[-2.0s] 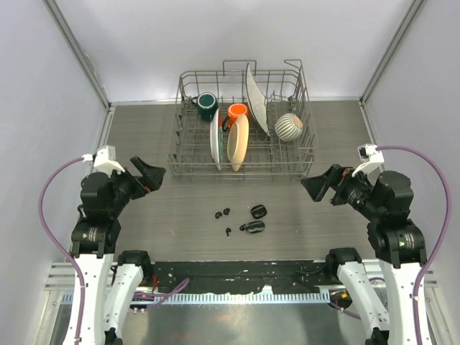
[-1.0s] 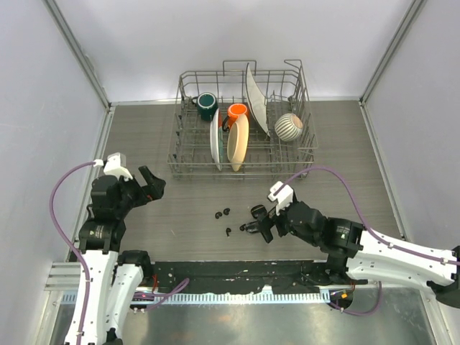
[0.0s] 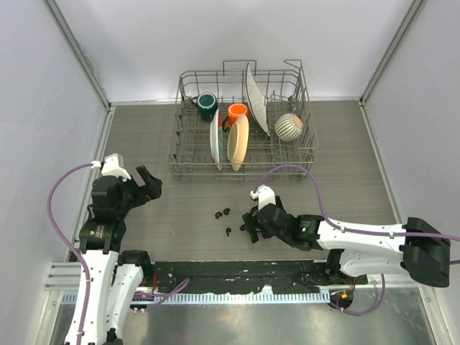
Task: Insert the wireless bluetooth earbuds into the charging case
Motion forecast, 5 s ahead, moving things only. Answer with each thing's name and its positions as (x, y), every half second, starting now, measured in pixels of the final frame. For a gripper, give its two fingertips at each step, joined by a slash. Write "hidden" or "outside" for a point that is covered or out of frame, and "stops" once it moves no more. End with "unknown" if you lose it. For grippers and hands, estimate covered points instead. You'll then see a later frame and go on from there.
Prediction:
black oval charging case: hidden hidden (243, 234) (239, 235) (239, 235) (239, 235) (238, 234) (238, 234) (237, 229) (235, 217) (236, 209)
robot's left gripper: (136, 189)/(160, 181) (137, 190)/(161, 182) (137, 190)/(161, 182) (138, 191)/(161, 182) (138, 191)/(162, 182) (138, 191)/(162, 182) (139, 191)/(162, 182) (139, 191)/(163, 182) (148, 189)/(170, 182) (176, 192)/(190, 191) (207, 208)/(221, 214)
robot's right gripper: (249, 229)/(269, 217) (247, 230)/(266, 222) (241, 237)/(255, 231) (241, 244)/(255, 234) (243, 237)/(257, 223) (242, 244)/(252, 229) (240, 243)/(248, 230) (240, 244)/(246, 234) (238, 234)/(245, 224) (237, 222)/(244, 210) (238, 216)/(245, 204)

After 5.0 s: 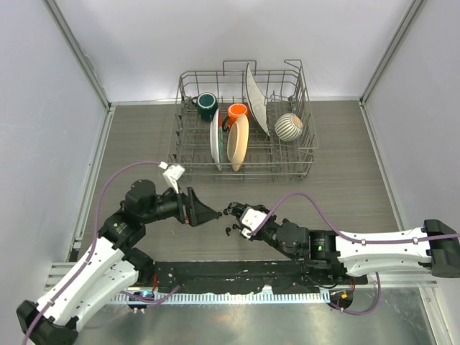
black oval charging case: (236, 209) (237, 209) (244, 206) (244, 202) (243, 184) (232, 180) (221, 175) (208, 170) (201, 180) (193, 191) (205, 192)
robot's left gripper: (205, 207)/(218, 212) (211, 203)/(225, 208) (206, 196)/(221, 202) (226, 189)/(239, 194) (232, 191)/(244, 197) (237, 190)/(245, 193) (240, 190)/(243, 191) (206, 166)/(211, 169) (202, 180)/(206, 183) (194, 191)/(197, 196) (207, 192)/(210, 197)
robot's right gripper: (238, 216)/(245, 205) (236, 217)/(244, 205) (243, 214)/(252, 203) (241, 213)/(250, 202) (240, 194)/(249, 184) (235, 198)/(244, 188) (235, 198)/(250, 182) (254, 163)/(276, 156) (246, 185)/(260, 190) (262, 189)/(273, 205) (232, 184)/(237, 201)

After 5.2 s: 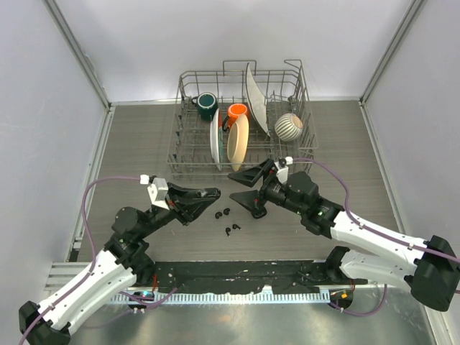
robot's right gripper: (228, 177)/(230, 195) (215, 179)/(214, 198) (209, 184)/(209, 195) (211, 184)/(212, 198) (222, 180)/(235, 181) (221, 199)/(236, 195) (220, 197)/(233, 193) (218, 196)/(230, 194) (214, 191)/(225, 191) (211, 194)/(219, 195) (209, 195)/(217, 197)

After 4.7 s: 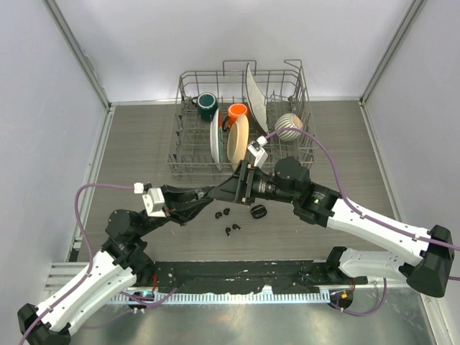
robot's right gripper: (209, 195)/(217, 196) (207, 195)/(213, 199) (207, 192)/(210, 199) (209, 191)/(210, 197) (209, 189)/(211, 194) (211, 189)/(211, 195) (212, 186)/(211, 193) (214, 182)/(218, 190) (219, 192)/(233, 191) (217, 196)/(231, 194) (215, 196)/(229, 195)

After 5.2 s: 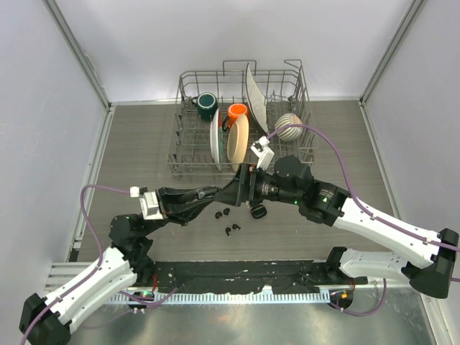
black oval charging case: (208, 193) (210, 194) (211, 198) (203, 195) (199, 196) (197, 197) stops
robot's left gripper: (211, 191)/(213, 198) (212, 194)/(215, 201) (213, 198)/(215, 206) (204, 196)/(207, 203) (198, 198)/(202, 206) stops
robot's right gripper: (214, 196)/(228, 195) (215, 198)/(227, 199) (215, 191)/(225, 193) (229, 178)/(240, 178) (236, 197)/(246, 197) (223, 212)/(230, 211) (219, 209)/(226, 208) (221, 208)/(227, 208) (224, 209)/(229, 209) (233, 213)/(238, 213) (232, 213)/(238, 213)

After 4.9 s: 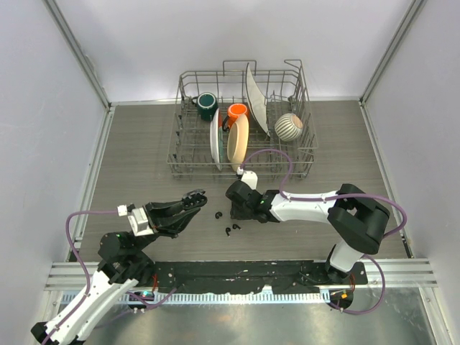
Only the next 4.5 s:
black oval charging case: (194, 199) (195, 199) (196, 199) (196, 199) (198, 200) (203, 205) (209, 210) (213, 214) stops
black rounded earbud: hidden hidden hidden (231, 211) (227, 198) (230, 192) hidden hidden hidden hidden
robot's left gripper: (195, 199)/(199, 206) (196, 200)/(199, 206) (197, 200)/(200, 206) (197, 200)/(200, 206) (198, 200)/(201, 206) (202, 204)/(205, 211) (212, 210)/(213, 217) (215, 215)/(216, 223) stops
robot's right gripper: (232, 213)/(239, 213) (233, 212)/(239, 212) (234, 211)/(237, 211) (232, 210)/(234, 210) (228, 199)/(230, 199) (237, 192)/(237, 190) (223, 215)/(223, 213) (217, 217)/(217, 215) (213, 217)/(213, 215) (210, 217)/(210, 215)

